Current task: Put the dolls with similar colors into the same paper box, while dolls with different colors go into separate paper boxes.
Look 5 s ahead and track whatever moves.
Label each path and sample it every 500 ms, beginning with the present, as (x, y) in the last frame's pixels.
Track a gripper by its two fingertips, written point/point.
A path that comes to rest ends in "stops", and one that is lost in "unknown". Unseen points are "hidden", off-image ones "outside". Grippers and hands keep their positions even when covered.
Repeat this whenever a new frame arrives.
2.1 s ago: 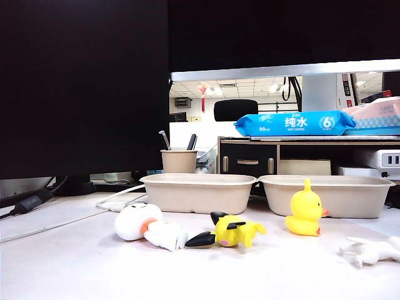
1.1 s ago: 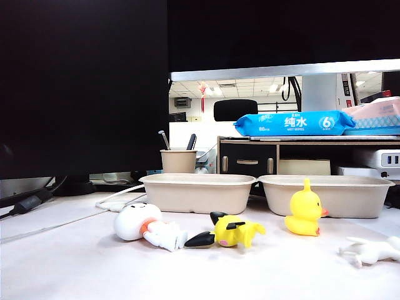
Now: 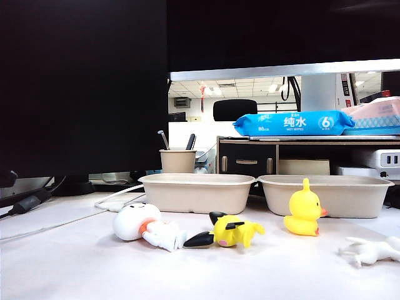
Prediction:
white round-headed doll with orange collar: (149, 227) (149, 227) (149, 227) (149, 227) (149, 225) (153, 210) (169, 191) (247, 153) (310, 139) (308, 167) hidden
robot's left gripper: (28, 187)/(28, 187) (28, 187)/(28, 187) (28, 187)/(28, 187) (28, 187)/(28, 187) (28, 187)/(28, 187) (28, 187)/(28, 187) (28, 181)/(28, 181) (23, 118)/(23, 118) (35, 109)/(35, 109) (35, 109)/(35, 109) (42, 157)/(42, 157)
robot's right gripper: (352, 1)/(352, 2) (181, 113)/(181, 113) (127, 189)/(166, 191) (126, 218)/(166, 214) (128, 240)/(160, 232) (134, 238)/(153, 234) (150, 196)/(167, 193) (235, 144)/(249, 140) (302, 143)/(317, 138) (294, 177)/(317, 170) (265, 147)/(291, 145)

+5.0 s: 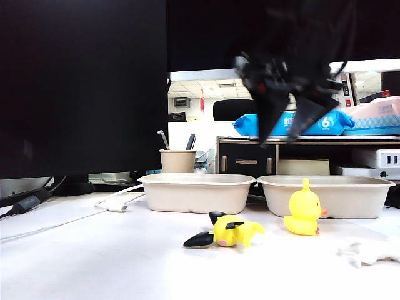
yellow Pichu doll with black ears: (228, 231) (228, 231) (228, 230) (229, 230) (226, 232) (212, 217) (184, 177) (175, 168) (173, 174) (174, 186) (174, 186)
robot's left gripper: (42, 166)/(42, 166) (38, 216)/(38, 216) (38, 216)/(38, 216) (38, 216)/(38, 216) (38, 216)/(38, 216) (38, 215)/(38, 215) (5, 162)/(5, 162) outside outside (9, 176)/(9, 176) (36, 207)/(36, 207)
robot's right gripper: (261, 145)/(287, 144) (230, 177)/(255, 181) (227, 233)/(254, 228) (220, 237)/(242, 232) (222, 248)/(236, 244) (214, 240)/(227, 237) (173, 172)/(186, 171) (171, 172)/(183, 171) (165, 169)/(181, 167) (176, 130)/(196, 130) (253, 155)/(275, 152)

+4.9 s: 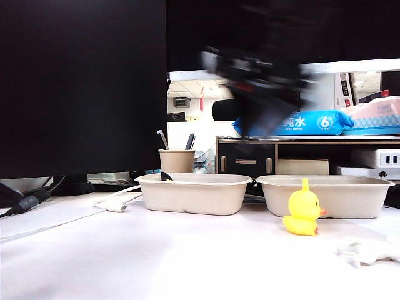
yellow rubber duck: (305, 211) (305, 211) (305, 211) (304, 212) (300, 211) (250, 156) (213, 150) hidden hidden hidden hidden
robot's left gripper: (34, 207)/(34, 207) (35, 207)/(35, 207) (35, 207)/(35, 207) (35, 207)/(35, 207) (36, 206)/(36, 206) (32, 167)/(32, 167) outside outside (18, 142)/(18, 142) (44, 213)/(44, 213) (43, 213)/(43, 213)
robot's right gripper: (240, 148)/(259, 146) (279, 196)/(318, 187) (283, 220)/(322, 206) (284, 229)/(312, 219) (286, 226)/(306, 219) (234, 169)/(254, 170) (189, 147)/(207, 148) (185, 168)/(203, 168) (191, 151)/(218, 151) (266, 109)/(293, 111) (367, 192)/(390, 186)

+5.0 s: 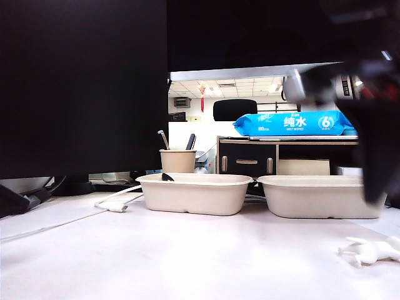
white animal figurine: (373, 251) (373, 251) (373, 252) (373, 253) (371, 252) (345, 223) (325, 178) (328, 158) hidden hidden hidden
robot's left gripper: (43, 213)/(43, 213) (45, 214)/(45, 214) (52, 216)/(52, 216) (52, 216)/(52, 216) (52, 216)/(52, 216) (52, 215)/(52, 215) (55, 156)/(55, 156) (43, 119)/(43, 119) (21, 112)/(21, 112) outside outside
robot's right gripper: (373, 199)/(394, 193) (381, 232)/(395, 218) (377, 259)/(390, 241) (375, 272)/(387, 254) (370, 262)/(375, 255) (354, 248)/(360, 242) (311, 178)/(320, 175) (331, 154)/(341, 152) (321, 172)/(342, 167) (315, 64)/(315, 64) outside

